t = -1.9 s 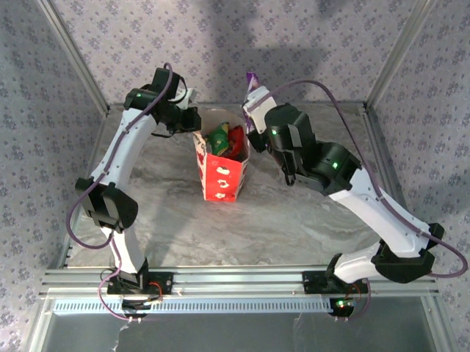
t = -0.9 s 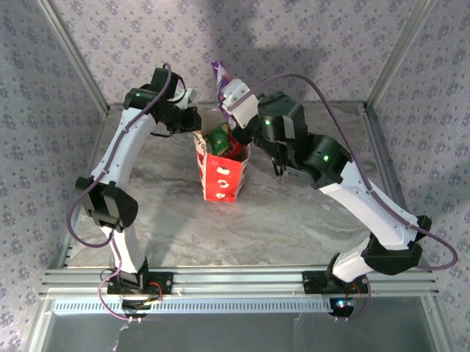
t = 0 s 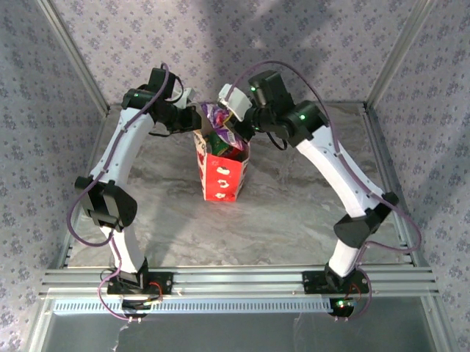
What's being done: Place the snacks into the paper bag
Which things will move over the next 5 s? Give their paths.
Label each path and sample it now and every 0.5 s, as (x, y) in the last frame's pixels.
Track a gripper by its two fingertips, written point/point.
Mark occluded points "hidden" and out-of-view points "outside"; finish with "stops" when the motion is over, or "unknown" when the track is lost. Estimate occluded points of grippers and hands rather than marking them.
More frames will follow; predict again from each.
purple snack packet: (222, 127) (223, 131) (224, 135) (223, 139) (222, 142) (222, 143) (221, 144) (221, 144) (221, 144) (222, 143) (226, 140)
red snack packet: (235, 147) (236, 147) (237, 147) (239, 147) (240, 147) (241, 146) (242, 146) (241, 145) (241, 144) (242, 143) (247, 138)
robot's left gripper: (198, 128)/(200, 127) (197, 127)/(199, 127) (196, 128)/(198, 128) (193, 129)/(195, 129) (193, 130)/(194, 129) (193, 131)/(195, 130) (193, 130)/(197, 129) (193, 129)/(198, 127) (190, 121)/(199, 118) (192, 118)/(195, 117) (206, 109)/(206, 109)
robot's right gripper: (227, 122)/(227, 121) (225, 125)/(225, 124) (226, 126)/(226, 125) (225, 134)/(225, 134) (222, 146)/(222, 141) (216, 158)/(217, 151) (219, 148)/(222, 138) (234, 123)/(245, 111) (258, 120)/(273, 114) (248, 121)/(256, 119) (253, 99)/(253, 99)

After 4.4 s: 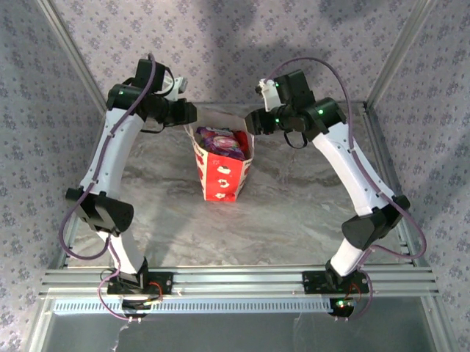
purple snack packet: (221, 144) (225, 141) (229, 138) (233, 135) (241, 148) (247, 159) stops
red patterned paper bag: (221, 154) (227, 153) (233, 151) (239, 150) (246, 161) (252, 169) stops
red snack packet: (241, 144) (246, 139) (252, 135) (257, 131) (264, 146) (270, 158) stops
robot's left gripper: (190, 119)/(196, 118) (205, 108)/(205, 108) (210, 137)/(211, 137) (215, 100)/(216, 100) (210, 134)/(212, 134) (208, 121)/(211, 121) (196, 120)/(211, 121) (137, 134)/(166, 130) (123, 156)/(150, 152) (127, 165)/(153, 161) (127, 169)/(153, 166)
robot's right gripper: (248, 124)/(260, 121) (250, 101)/(250, 101) (269, 139)/(270, 139) (272, 89)/(272, 89) (271, 133)/(272, 133) (277, 120)/(287, 119) (297, 121)/(318, 119) (321, 136)/(349, 138) (324, 155)/(349, 159) (323, 162)/(346, 165) (320, 165)/(342, 168)

